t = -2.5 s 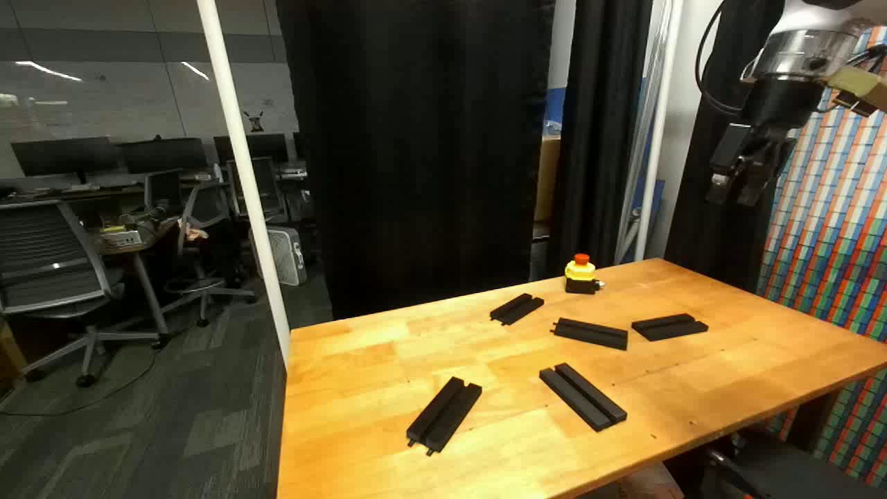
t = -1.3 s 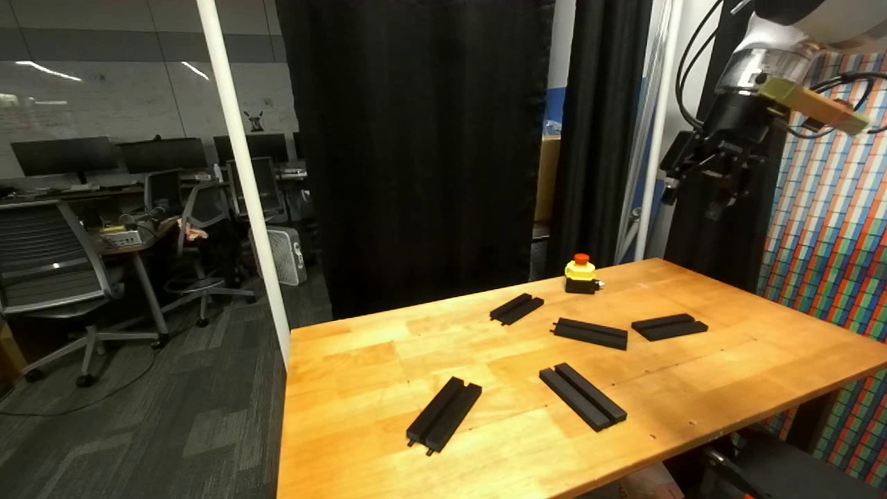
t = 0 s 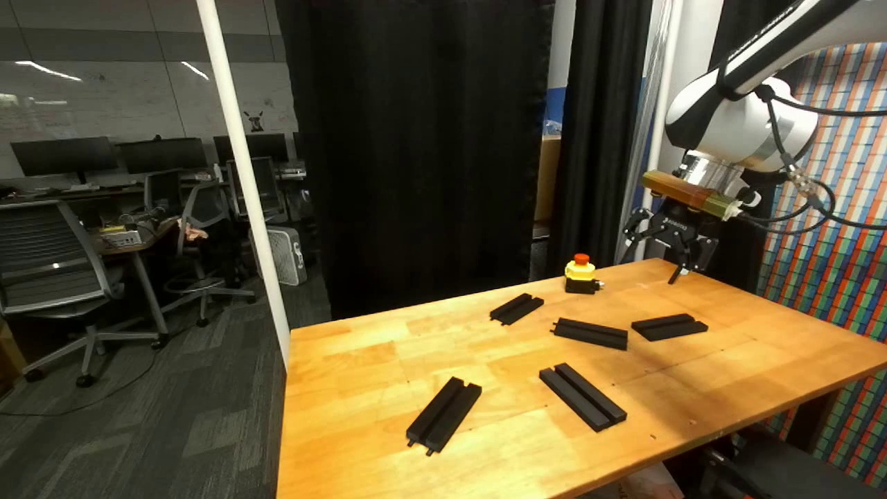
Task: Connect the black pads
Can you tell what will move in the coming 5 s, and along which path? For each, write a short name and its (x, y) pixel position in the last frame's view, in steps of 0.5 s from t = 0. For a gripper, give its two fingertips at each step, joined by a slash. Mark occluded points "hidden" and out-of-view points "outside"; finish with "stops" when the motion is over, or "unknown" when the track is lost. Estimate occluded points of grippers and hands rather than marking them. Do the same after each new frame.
black grooved pad: (669, 327) (669, 327) (669, 327) (669, 327) (669, 327) (669, 327) (668, 327) (656, 325) (632, 315) (596, 295) (560, 292)
gripper: (671, 283)/(629, 260) (667, 306)/(634, 284) (675, 315)/(642, 296) (677, 318)/(645, 301) (681, 326)/(648, 311) (678, 335)/(644, 318) (679, 339)/(645, 323) (666, 336)/(641, 324) (641, 326)/(617, 314) (594, 302)/(573, 290) (553, 301)/(542, 284)

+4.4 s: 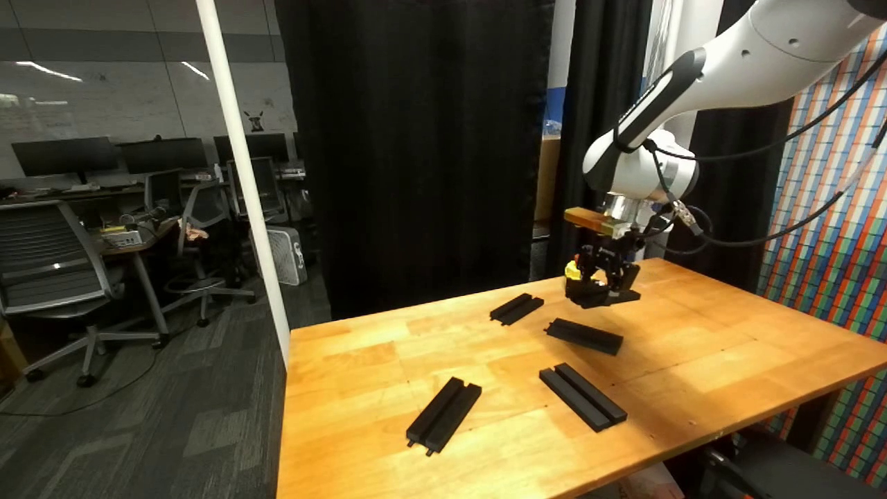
black grooved pad: (606, 297) (561, 290) (556, 301) (553, 314) (561, 324) (574, 323) (583, 319) (583, 321) (583, 323) (580, 324) (578, 328)
gripper: (606, 305)/(585, 293) (556, 299)/(543, 283) (548, 310)/(542, 293) (542, 320)/(541, 305) (550, 331)/(552, 318) (561, 328)/(564, 315) stops

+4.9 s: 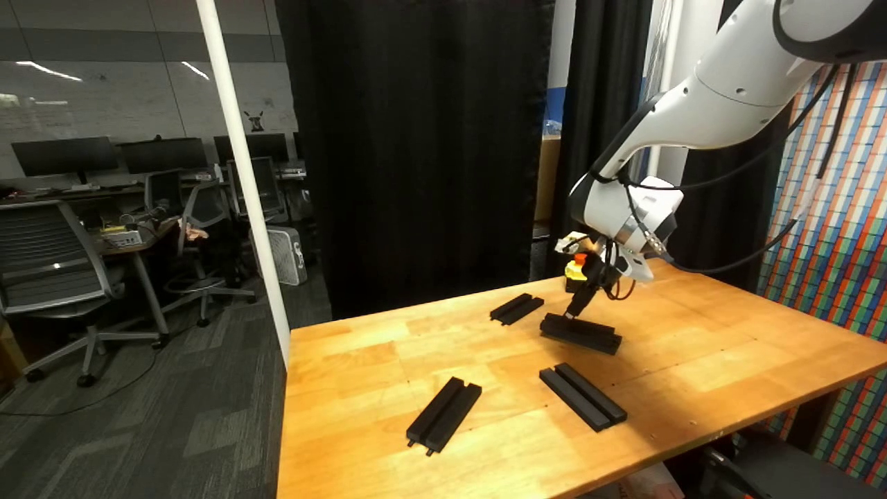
gripper: (564, 325)/(571, 313) (579, 317)/(572, 301) (569, 274)/(550, 262) (544, 278)/(517, 268) (547, 289)/(514, 284) (535, 296)/(501, 294) (526, 303)/(494, 298) (529, 303)/(499, 295) (535, 307)/(506, 298) (540, 314)/(512, 305) (534, 311)/(513, 304)

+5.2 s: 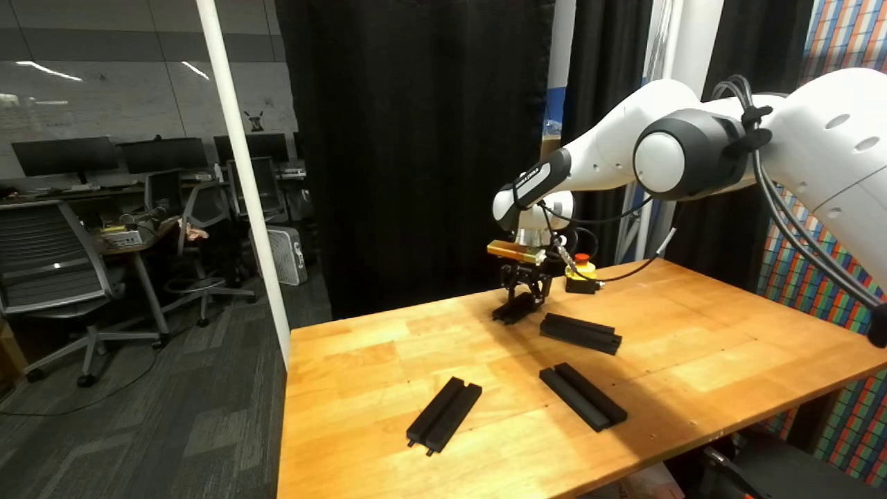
black grooved pad: (518, 308) (525, 290) (528, 282) (549, 283) (555, 287) (558, 292) (562, 293) (565, 303) (567, 315) (569, 322) (572, 324)
gripper: (535, 310)/(514, 304) (542, 287)/(519, 284) (539, 278)/(514, 279) (559, 279)/(537, 284) (574, 278)/(560, 287) (561, 288)/(553, 299) (560, 286)/(554, 298) (561, 296)/(556, 309) (563, 309)/(558, 322) (565, 316)/(559, 329) (567, 318)/(561, 330)

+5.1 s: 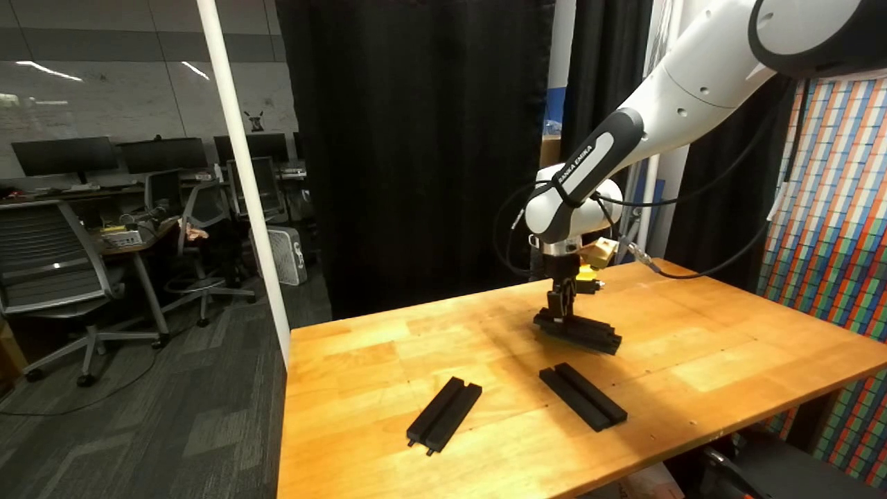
gripper: (569, 318)/(562, 330) (576, 317)/(568, 329) (578, 317)/(570, 328) (580, 312)/(569, 327) (571, 291)/(563, 308) (544, 276)/(543, 295) (514, 286)/(523, 305) (469, 295)/(487, 314) (428, 330)/(451, 351) (412, 358)/(441, 378) (428, 382)/(463, 400)

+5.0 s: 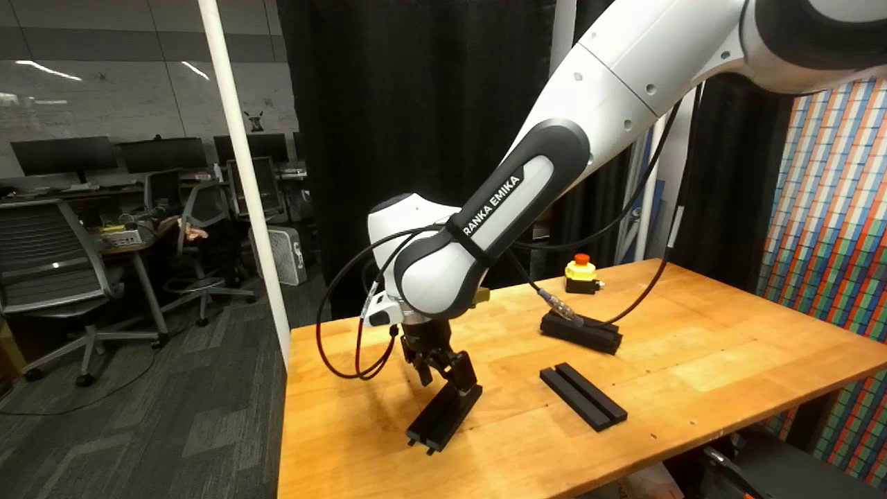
black grooved pad: (445, 414) (445, 414) (445, 414) (445, 414) (445, 414) (445, 414) (445, 414) (445, 414) (442, 410) (432, 383) (437, 330)
gripper: (428, 382)/(463, 400) (437, 389)/(476, 405) (439, 379)/(479, 393) (436, 374)/(476, 389) (437, 377)/(477, 393) (439, 387)/(478, 402) (438, 391)/(478, 406) (436, 392)/(475, 406) (437, 395)/(466, 406) (429, 367)/(453, 383) (444, 310)/(458, 328)

